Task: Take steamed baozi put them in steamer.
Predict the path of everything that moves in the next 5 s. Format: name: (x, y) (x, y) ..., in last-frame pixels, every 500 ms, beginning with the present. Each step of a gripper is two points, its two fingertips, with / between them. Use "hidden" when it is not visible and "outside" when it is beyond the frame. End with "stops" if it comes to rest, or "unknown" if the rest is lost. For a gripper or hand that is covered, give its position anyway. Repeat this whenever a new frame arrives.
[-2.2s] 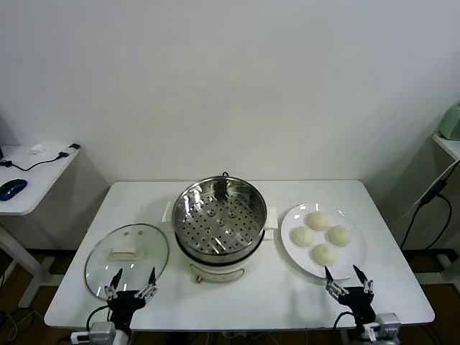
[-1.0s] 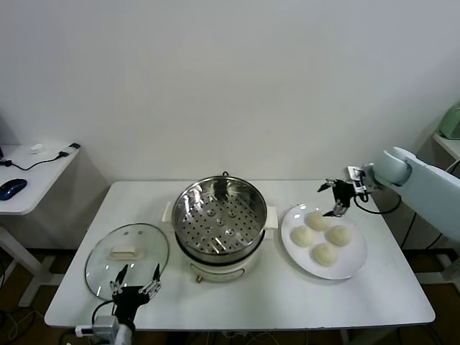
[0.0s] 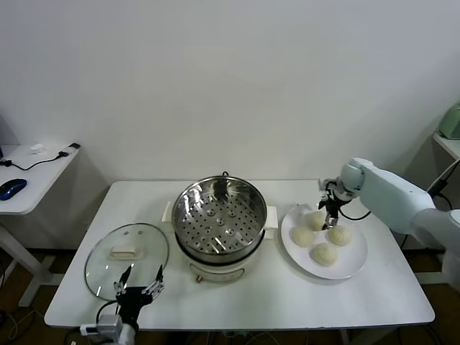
white steamed bun: (318, 221) (316, 219) (295, 174) (270, 183) (246, 193) (222, 202) stops
robot's right gripper: (320, 210)/(323, 230) (318, 208)/(319, 224) (272, 157)/(280, 174) (220, 187)/(239, 197) (216, 196)/(235, 202) (212, 197)/(235, 203) (232, 171)/(257, 184) (300, 186)/(313, 209) (310, 214)/(316, 238) (308, 222)/(310, 245) (305, 226)/(308, 244)

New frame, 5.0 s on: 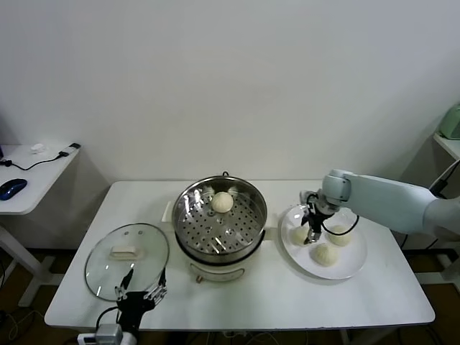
white steamed bun: (303, 236) (281, 212) (249, 179) (204, 204) (199, 215) (197, 218) stops
white steamed bun: (325, 254) (325, 254) (325, 254) (325, 254) (325, 254) (325, 254) (325, 254) (325, 254) (325, 254) (324, 250) (314, 223)
robot's left gripper: (133, 269)/(164, 268) (134, 267)/(166, 266) (137, 263)/(169, 263) (136, 263)/(168, 263) (139, 262)/(170, 262) (141, 260)/(173, 260) (139, 258)/(171, 259) (136, 263)/(168, 263) (136, 265)/(168, 265) (137, 264)/(168, 264) (140, 261)/(172, 262)
robot's right gripper: (305, 226)/(308, 244) (300, 199)/(303, 216) (237, 171)/(239, 190) (204, 197)/(206, 216) (199, 206)/(200, 226) (217, 191)/(222, 216) (303, 192)/(311, 217) (329, 229)/(336, 254) (328, 240)/(333, 265) (324, 245)/(329, 265) (308, 206)/(315, 226)

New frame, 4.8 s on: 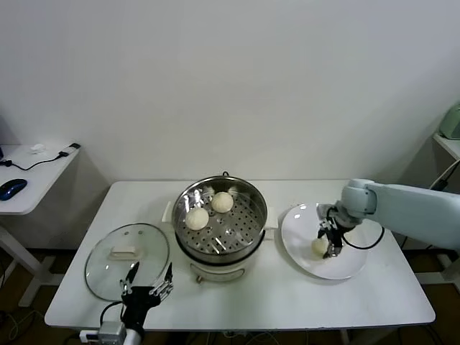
white steamed bun: (323, 247) (284, 205) (237, 214) (222, 240) (218, 242) stops
white steamed bun: (339, 235) (339, 235) (339, 235) (339, 235) (339, 235) (339, 235) (339, 235) (339, 235) (339, 235) (337, 229) (314, 200)
robot's right gripper: (319, 233)/(324, 252) (268, 175)/(281, 194) (221, 221)/(245, 230) (208, 240)/(231, 245) (213, 220)/(242, 228) (293, 174)/(312, 195) (343, 202)/(352, 226) (346, 223)/(351, 246) (342, 225)/(347, 247) (342, 225)/(346, 242) (313, 182)/(317, 199)

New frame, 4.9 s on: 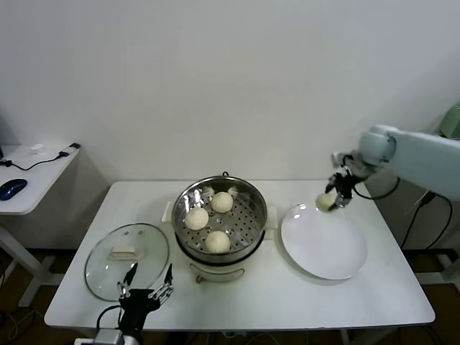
white steamed bun: (326, 203) (263, 188) (249, 210) (244, 218) stops
robot's left gripper: (137, 263)/(170, 264) (139, 259)/(172, 260) (138, 262)/(171, 262) (138, 260)/(170, 261) (137, 259)/(170, 260) (130, 248)/(163, 248) (122, 237)/(156, 239) (98, 234)/(133, 239) (111, 246)/(129, 259) (115, 245)/(126, 259) (116, 237)/(124, 250)
robot's right gripper: (325, 192)/(329, 209) (265, 180)/(269, 200) (249, 203)/(252, 222) (245, 205)/(248, 227) (244, 168)/(243, 194) (290, 119)/(274, 140) (319, 153)/(295, 164) (344, 237)/(319, 239) (347, 252)/(321, 252) (349, 256)/(322, 255) (349, 258)/(322, 257)

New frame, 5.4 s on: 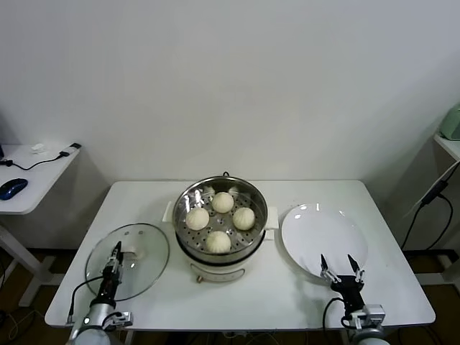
glass lid with white handle: (126, 262) (123, 259) (105, 233) (148, 218) (181, 213) (206, 214) (221, 215) stops
robot's left gripper: (120, 241)/(123, 248) (117, 244)/(118, 245) (95, 217)/(97, 219) (127, 193)/(128, 195) (185, 187)/(186, 189) (215, 189)/(216, 191) (215, 193)/(215, 194) (215, 195)/(215, 197) (217, 192)/(221, 205) (178, 184)/(201, 203) (122, 217)/(154, 224)
robot's right gripper: (347, 257)/(320, 257) (347, 257)/(320, 257) (347, 257)/(320, 257) (348, 258)/(321, 260) (352, 264)/(325, 265) (357, 264)/(329, 264) (360, 263)/(332, 262) (359, 262)/(330, 262) (355, 258)/(327, 258) (352, 253)/(324, 253) (350, 251)/(322, 251)

